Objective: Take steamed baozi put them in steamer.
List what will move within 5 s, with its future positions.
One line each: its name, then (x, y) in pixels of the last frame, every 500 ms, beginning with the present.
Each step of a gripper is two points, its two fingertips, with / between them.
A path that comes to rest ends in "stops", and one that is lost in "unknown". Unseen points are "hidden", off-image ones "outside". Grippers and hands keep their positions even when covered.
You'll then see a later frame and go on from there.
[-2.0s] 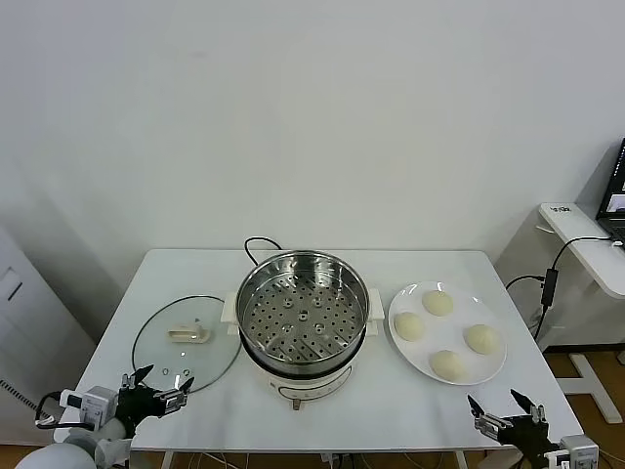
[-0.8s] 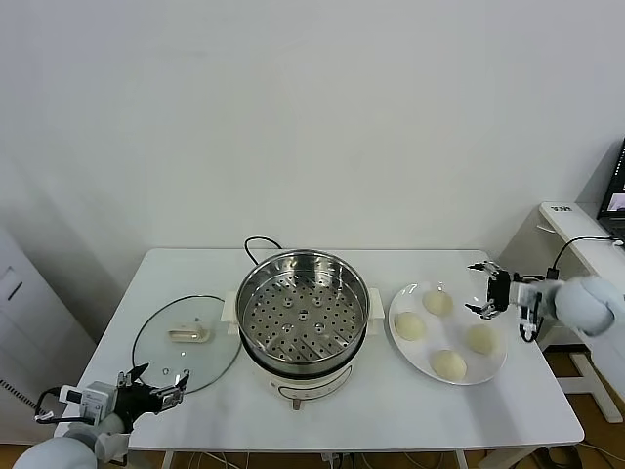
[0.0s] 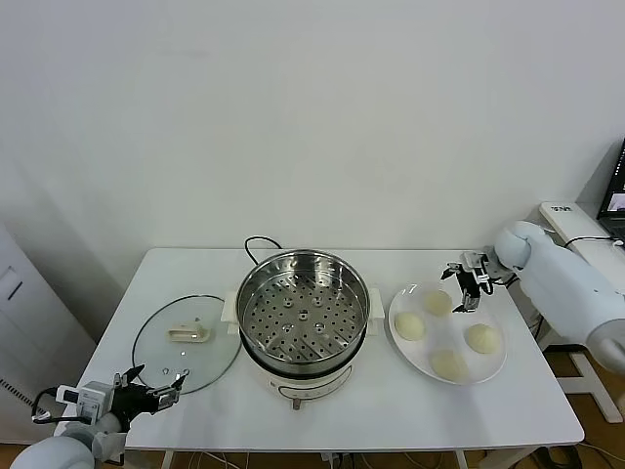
white steamed baozi: (437, 302) (437, 302) (437, 300) (410, 271) (350, 238) (318, 257) (305, 277) (303, 283) stops
robot's right gripper: (441, 281)/(450, 311) (436, 290)/(443, 314) (438, 290)/(443, 306) (401, 236)/(411, 252) (329, 230)/(346, 241) (303, 259)/(322, 265) (294, 279)/(312, 282) (288, 282)/(320, 288) (328, 251)/(363, 266) (392, 261)/(417, 289) (411, 291)/(428, 322)

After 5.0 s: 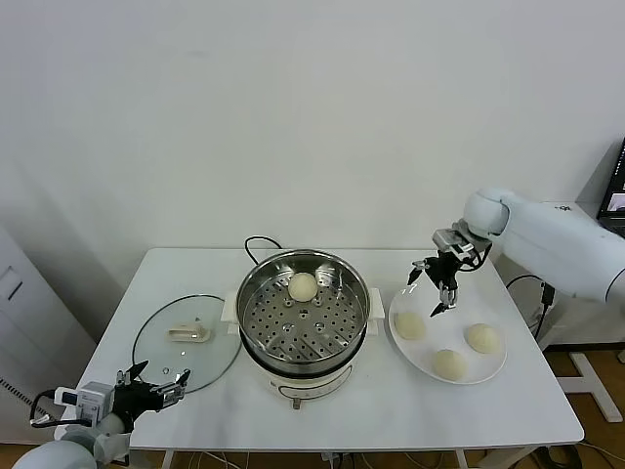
white steamed baozi: (409, 325) (409, 325) (409, 324) (409, 321) (407, 290) (368, 261) (305, 274) (284, 300) (276, 308) (272, 312) (272, 312)
robot's right gripper: (410, 290)/(428, 320) (411, 305)/(424, 335) (405, 312)/(414, 337) (408, 312)/(414, 329) (404, 273)/(410, 290) (353, 251)/(357, 269) (300, 272)/(301, 291) (282, 296)/(281, 315) (277, 299)/(275, 324) (310, 264)/(310, 298) (404, 278)/(415, 313)

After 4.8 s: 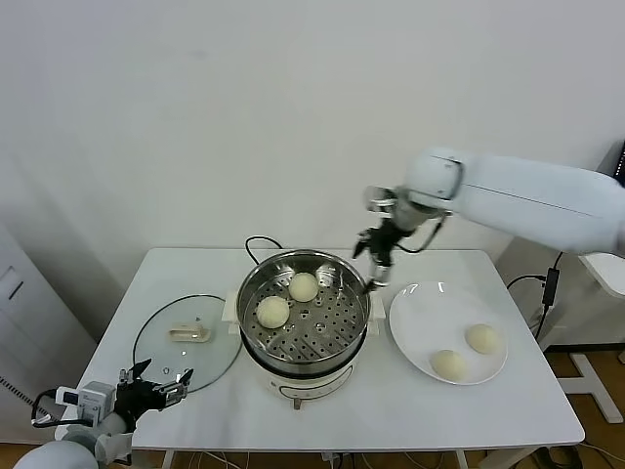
white steamed baozi: (448, 364) (448, 364) (448, 364) (448, 364) (448, 364) (435, 321) (376, 267) (315, 293) (302, 333) (301, 344) (301, 348)
robot's right gripper: (369, 264)/(376, 298) (429, 303)/(444, 337) (440, 333)/(456, 367) (440, 347)/(454, 377) (445, 357)/(453, 376) (431, 310)/(439, 328) (360, 249)/(373, 266) (292, 290)/(313, 300) (286, 336)/(308, 338) (282, 347)/(318, 348) (314, 268)/(350, 285)

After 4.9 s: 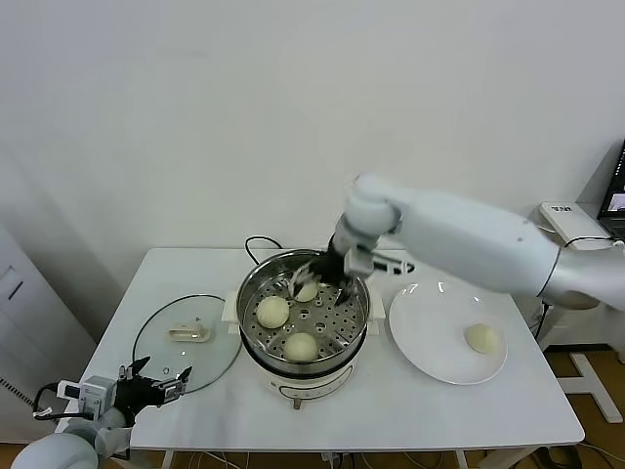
white steamed baozi: (482, 338) (482, 338) (482, 338) (482, 338) (482, 338) (461, 315) (441, 291) (412, 272) (361, 275) (342, 292) (339, 301)
robot's right gripper: (299, 287)/(337, 300) (395, 248)/(423, 276) (453, 281)/(472, 312) (468, 306)/(484, 338) (473, 318)/(488, 349) (478, 330)/(487, 348) (462, 296)/(468, 313) (404, 261)/(408, 278) (355, 270)/(357, 288) (337, 291)/(337, 308) (333, 303)/(332, 327)

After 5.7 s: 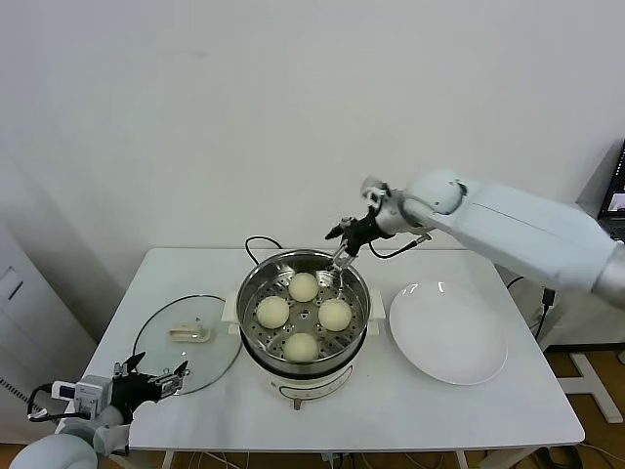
glass lid with cream handle: (186, 344) (186, 344) (186, 344) (186, 344) (186, 344) (186, 344) (179, 337) (169, 328) (159, 319) (169, 297) (193, 284)
robot's left gripper: (146, 353)/(187, 360) (140, 340)/(181, 347) (128, 326)/(168, 340) (142, 320)/(170, 344) (176, 317)/(187, 341) (185, 317)/(190, 339) (187, 306)/(191, 327) (186, 308)/(188, 318) (165, 292)/(166, 294) (153, 258)/(154, 260) (196, 253)/(196, 255)
robot's right gripper: (327, 239)/(316, 268) (378, 201)/(353, 222) (453, 246)/(420, 255) (482, 295)/(446, 298) (482, 310)/(446, 313) (474, 318)/(440, 321) (474, 322)/(439, 326) (473, 323)/(438, 327) (473, 321)/(438, 325) (478, 318)/(442, 323) (484, 316)/(448, 320)

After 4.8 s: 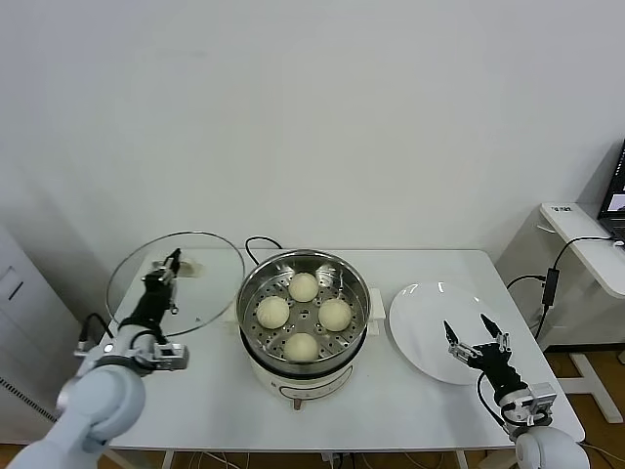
glass lid with cream handle: (175, 283) (220, 284) (263, 288) (285, 293) (296, 300) (302, 304) stops
robot's left gripper: (177, 250)/(178, 252) (224, 251)/(224, 253) (265, 250)/(265, 252) (288, 257)/(288, 259) (297, 265)/(298, 267) (305, 269)/(305, 271) (307, 273)/(307, 275) (299, 277)/(301, 286) (286, 261)/(311, 294) (205, 248)/(245, 261) (162, 282)/(200, 285)

